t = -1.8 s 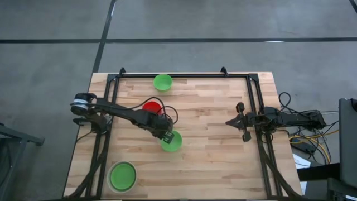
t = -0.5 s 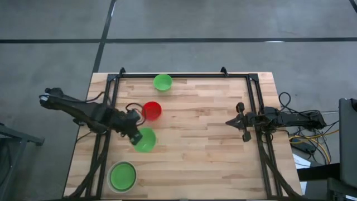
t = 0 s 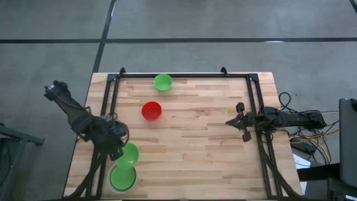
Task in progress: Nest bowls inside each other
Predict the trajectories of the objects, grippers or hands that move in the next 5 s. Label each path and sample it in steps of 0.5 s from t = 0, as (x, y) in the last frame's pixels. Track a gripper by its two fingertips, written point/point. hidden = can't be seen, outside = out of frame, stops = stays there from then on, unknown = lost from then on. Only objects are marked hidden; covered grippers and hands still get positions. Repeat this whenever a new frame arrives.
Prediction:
green bowl: (127, 156) (122, 165) (122, 172) (122, 177) stops
left gripper: (123, 150)/(122, 148) (118, 159)/(117, 157) (118, 166)/(116, 164) (118, 171)/(116, 169) (119, 173)/(117, 171) (120, 172)/(115, 169) (124, 164)/(117, 161) (134, 147)/(126, 146) (145, 120)/(139, 124) (152, 100)/(146, 106) (154, 92)/(150, 99)

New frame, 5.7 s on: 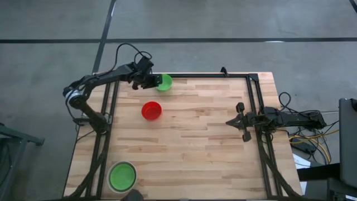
green bowl: (162, 82) (162, 82) (162, 82) (162, 82) (162, 83) (162, 83) (163, 84) (166, 84) (172, 76) (179, 67) (180, 68)
left gripper: (158, 82)/(155, 88) (156, 81)/(154, 87) (157, 81)/(154, 88) (158, 84)/(154, 89) (159, 85)/(154, 90) (159, 87)/(155, 91) (159, 87)/(156, 91) (160, 86)/(159, 89) (166, 77)/(165, 79) (172, 68)/(171, 70) (173, 68)/(172, 69)

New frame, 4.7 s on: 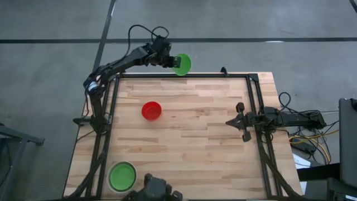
green bowl: (181, 64) (179, 70) (173, 88) (154, 110) (141, 124) (128, 136) (115, 149) (115, 155) (114, 162) (115, 168) (118, 172)
left gripper: (175, 65)/(173, 66) (172, 70)/(171, 71) (167, 85)/(166, 87) (151, 103)/(149, 104) (140, 115)/(139, 117) (129, 127)/(127, 128) (119, 139)/(117, 140) (120, 145)/(118, 145) (118, 152)/(117, 152) (120, 159)/(119, 159) (122, 163)/(120, 163)

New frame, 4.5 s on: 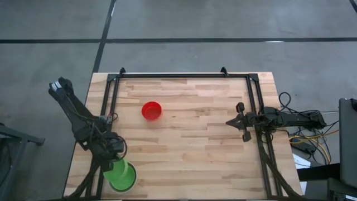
green bowl: (115, 168) (118, 172) (120, 176) stops
left gripper: (120, 159)/(119, 159) (122, 163)/(120, 163) (123, 166)/(121, 166) (123, 167)/(120, 166) (123, 167)/(119, 166) (124, 167)/(118, 165) (130, 159)/(124, 158) (138, 148)/(131, 149) (145, 138)/(139, 141) (149, 125)/(143, 130) (152, 114)/(148, 121)

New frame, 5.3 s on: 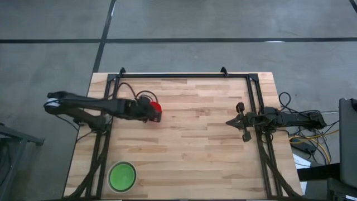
left gripper: (155, 112)/(152, 119) (156, 111)/(154, 118) (153, 108)/(152, 116) (151, 106)/(150, 114) (151, 107)/(148, 114) (151, 107)/(146, 113) (152, 108)/(147, 114) (153, 110)/(148, 116) (152, 112)/(147, 117) stops

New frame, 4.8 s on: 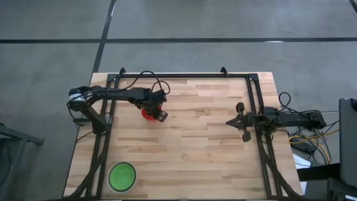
red bowl: (151, 111) (151, 111) (150, 111) (148, 113) (149, 113) (149, 112) (144, 113) (138, 117) (129, 118) (121, 132) (118, 143)
left gripper: (155, 112)/(147, 118) (156, 111)/(144, 119) (155, 112)/(146, 118) (152, 114)/(150, 117) (152, 114)/(150, 116) (150, 112)/(148, 113) (145, 113)/(144, 114) (139, 117)/(137, 118) (128, 122)/(126, 123) (119, 132)/(118, 133) (115, 143)/(113, 143)

